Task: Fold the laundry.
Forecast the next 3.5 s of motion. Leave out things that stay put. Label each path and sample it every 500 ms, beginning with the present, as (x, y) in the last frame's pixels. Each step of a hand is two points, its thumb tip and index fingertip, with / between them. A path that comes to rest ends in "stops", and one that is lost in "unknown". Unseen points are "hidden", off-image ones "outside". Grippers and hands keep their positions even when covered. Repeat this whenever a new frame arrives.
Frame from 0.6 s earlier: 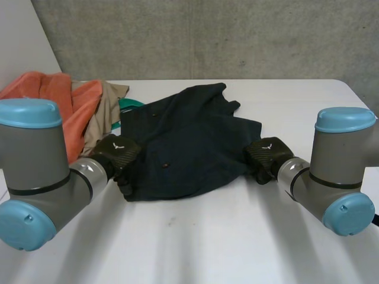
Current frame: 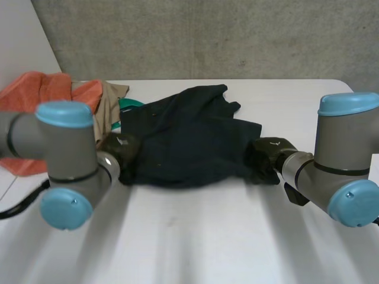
dark navy garment: (187, 141) (187, 146) (188, 152) (188, 143) (189, 136) (193, 134) (197, 132) (200, 130)
left gloved robot hand: (128, 182)/(136, 165) (144, 149)/(164, 116) (161, 115)/(193, 67) (141, 130)/(158, 101) (125, 143)/(131, 130) (125, 149)/(132, 137) (126, 155)/(133, 144) (126, 159)/(134, 149)
right gloved robot hand: (252, 181)/(247, 166) (269, 177)/(254, 143) (287, 172)/(261, 121) (276, 150)/(261, 121) (268, 134)/(261, 123) (270, 144)/(263, 133) (272, 153)/(265, 142) (274, 161)/(266, 150)

